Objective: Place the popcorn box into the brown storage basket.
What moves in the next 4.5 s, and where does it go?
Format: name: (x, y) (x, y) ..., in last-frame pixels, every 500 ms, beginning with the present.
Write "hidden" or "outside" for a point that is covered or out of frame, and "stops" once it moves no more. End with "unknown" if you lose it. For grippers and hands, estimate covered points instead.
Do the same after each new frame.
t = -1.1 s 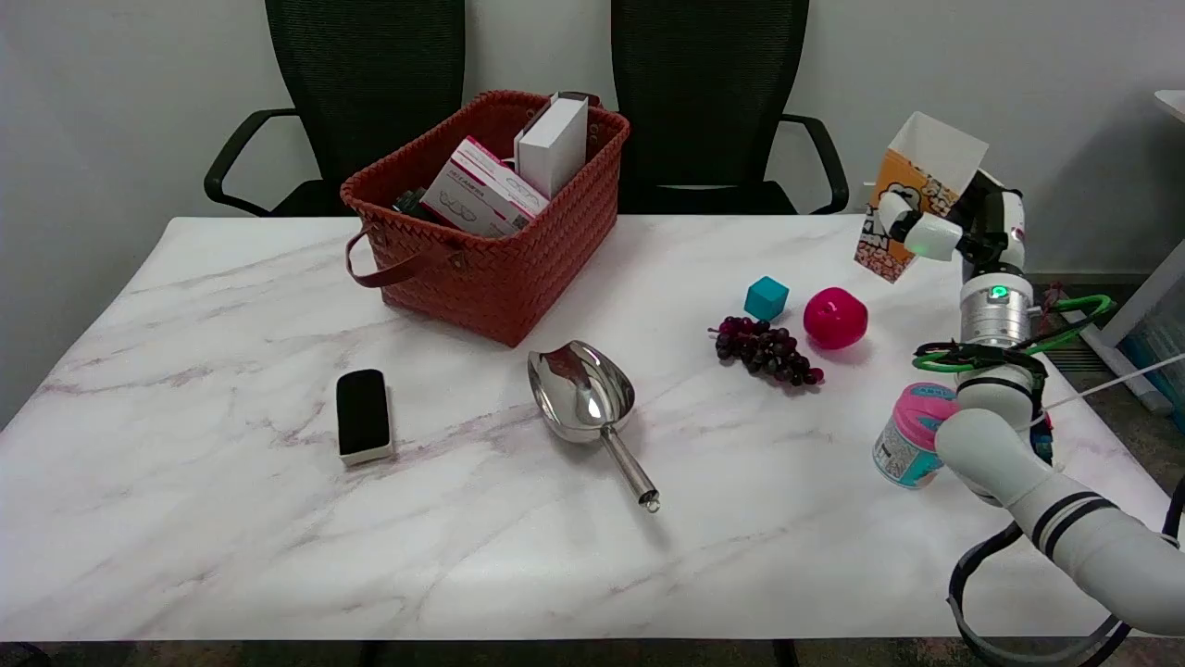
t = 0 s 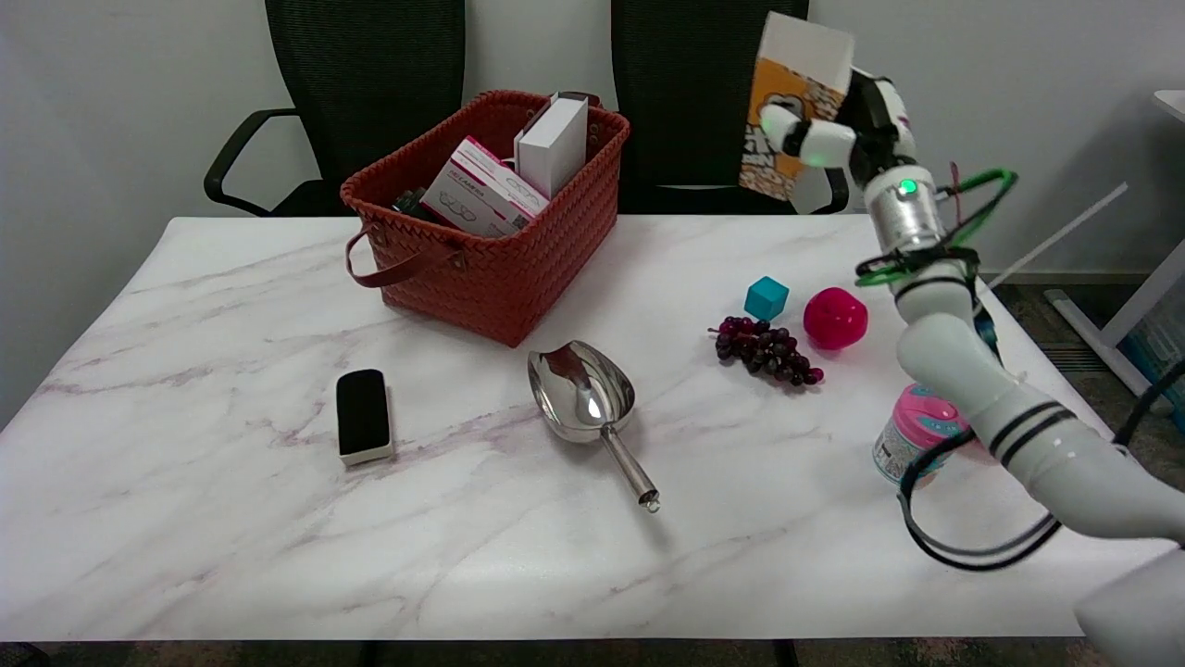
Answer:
orange popcorn box: (792, 104) (660, 44) (540, 16) (471, 10) (450, 16) (465, 31) (463, 56) (444, 90) (444, 122) (444, 141)
robot's hand: (811, 113) (681, 37) outside outside outside outside (500, 13) (509, 9) (517, 5) outside

